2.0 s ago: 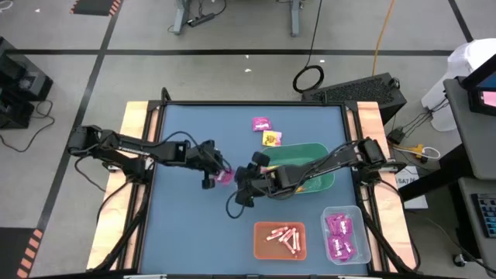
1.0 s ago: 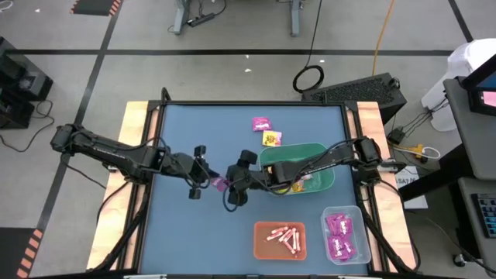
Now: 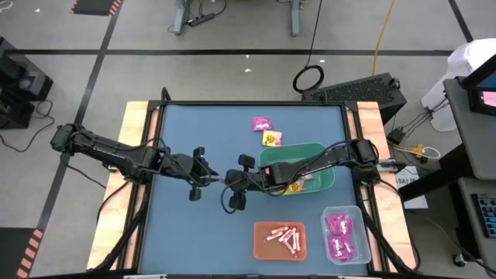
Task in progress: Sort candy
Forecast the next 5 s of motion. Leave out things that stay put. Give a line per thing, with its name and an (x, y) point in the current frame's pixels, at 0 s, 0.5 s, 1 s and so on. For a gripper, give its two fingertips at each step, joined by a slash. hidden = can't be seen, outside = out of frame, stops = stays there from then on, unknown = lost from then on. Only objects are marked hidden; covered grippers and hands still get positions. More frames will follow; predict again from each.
pink candy packet: (219, 181) (219, 188) (219, 196) (218, 202) (215, 207) (215, 208) (216, 203) (218, 196) (219, 193) (216, 197) (215, 198)
robot's left gripper: (219, 175)/(218, 180) (217, 185)/(215, 196) (216, 198)/(216, 199) (216, 196)/(216, 197) (213, 200)/(213, 201) stops
robot's right gripper: (227, 181)/(227, 181) (230, 192)/(230, 192) (227, 197)/(227, 196) (235, 201)/(237, 194) (242, 221)/(243, 214) (242, 221)/(244, 215) (242, 221)/(244, 215) (235, 219)/(238, 213) (235, 215)/(237, 209) (231, 203)/(236, 192) (224, 202)/(227, 190)

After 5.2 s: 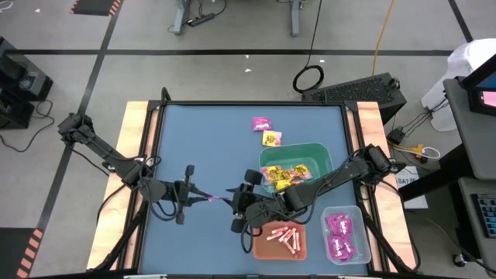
pink candy packet: (215, 198) (227, 205) (240, 212) (275, 220) (320, 229) (335, 239) (336, 239) hidden hidden (336, 236) (336, 236)
robot's left gripper: (212, 199)/(212, 199) (212, 198)/(212, 199) (213, 192)/(211, 205) (218, 195)/(215, 208) (224, 197)/(222, 210) (225, 197)/(222, 210) (232, 175)/(232, 188) (235, 151)/(236, 163) (233, 131)/(234, 143) (244, 127)/(245, 137) (246, 126)/(248, 136)
robot's right gripper: (224, 198)/(227, 190) (225, 198)/(225, 197) (235, 207)/(235, 207) (287, 226)/(287, 226) (329, 230)/(329, 230) (348, 236)/(348, 236) (348, 242)/(349, 241) (345, 239)/(354, 230) (311, 199)/(317, 190) (294, 142)/(301, 134) (277, 113)/(283, 106)

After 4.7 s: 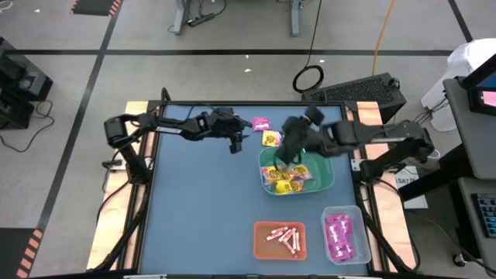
robot's left gripper: (246, 126)/(248, 136) (248, 129)/(250, 138) (249, 131)/(250, 140) (237, 136)/(237, 144) (222, 131)/(223, 137) (224, 131)/(225, 137) (226, 133)/(226, 139) (227, 132)/(227, 139) (231, 133)/(231, 140) (234, 134)/(234, 142) (237, 131)/(237, 139)
robot's right gripper: (281, 133)/(287, 125) (275, 109)/(280, 103) (270, 117)/(275, 111) (269, 125)/(273, 119) (266, 130)/(268, 123) (268, 128)/(270, 123) (271, 127)/(271, 127) (273, 123)/(273, 123) (270, 124)/(270, 124) (271, 124)/(271, 124) (271, 132)/(271, 132)

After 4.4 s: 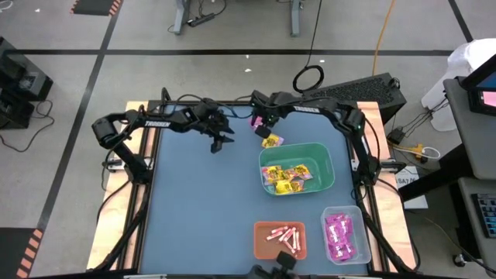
robot's right gripper: (268, 121)/(268, 121) (271, 132)/(271, 132) (268, 130)/(269, 129) (265, 132)/(267, 126) (266, 135)/(267, 128) (266, 135)/(266, 134) (265, 132)/(265, 132) (263, 133)/(264, 129) (262, 136)/(264, 129) (264, 135)/(264, 135) (265, 132)/(265, 132)

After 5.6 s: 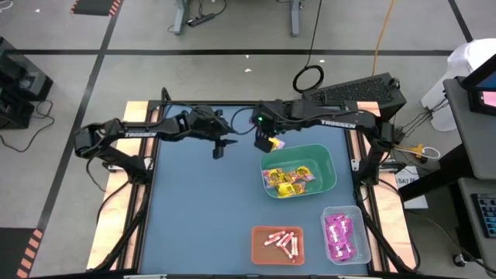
pink candy packet: hidden (254, 137) (253, 143) (252, 149) (252, 153) (253, 155) (251, 157) (248, 162) stops
robot's left gripper: (237, 133)/(237, 142) (243, 139)/(242, 148) (243, 152)/(242, 161) (244, 152)/(244, 161) (247, 152)/(246, 161) (247, 153)/(246, 162) (249, 157)/(248, 167) (248, 159)/(246, 168) (245, 166)/(242, 174) (248, 162)/(246, 169) (248, 166)/(248, 166)
robot's right gripper: (264, 128)/(264, 128) (264, 142)/(264, 142) (262, 153)/(262, 153) (262, 156)/(262, 156) (262, 161)/(262, 161) stops

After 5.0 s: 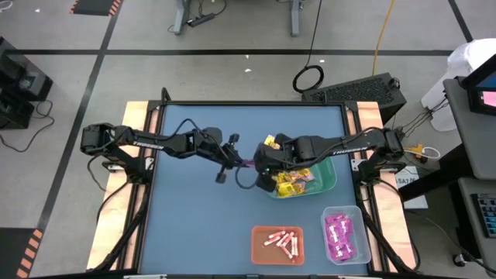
pink candy packet: (248, 164) (243, 166) (241, 177) (240, 178) (239, 180) (238, 181) (237, 181) (249, 185) (278, 200) hidden (333, 221)
robot's left gripper: (248, 166)/(248, 166) (238, 172)/(238, 172) (234, 174)/(234, 174) (234, 176)/(234, 176) (233, 180)/(233, 180) (233, 181)/(233, 181) (233, 181)/(233, 181) (234, 176)/(232, 186) (233, 180)/(230, 193) stops
robot's right gripper: (264, 164)/(264, 164) (263, 172)/(266, 165) (255, 180)/(259, 173) (252, 186)/(255, 178) (252, 184)/(255, 176) (245, 187)/(248, 179) (245, 182)/(246, 181) (253, 186)/(253, 186) (289, 202)/(289, 202) (314, 218)/(314, 218) (351, 224)/(351, 224)

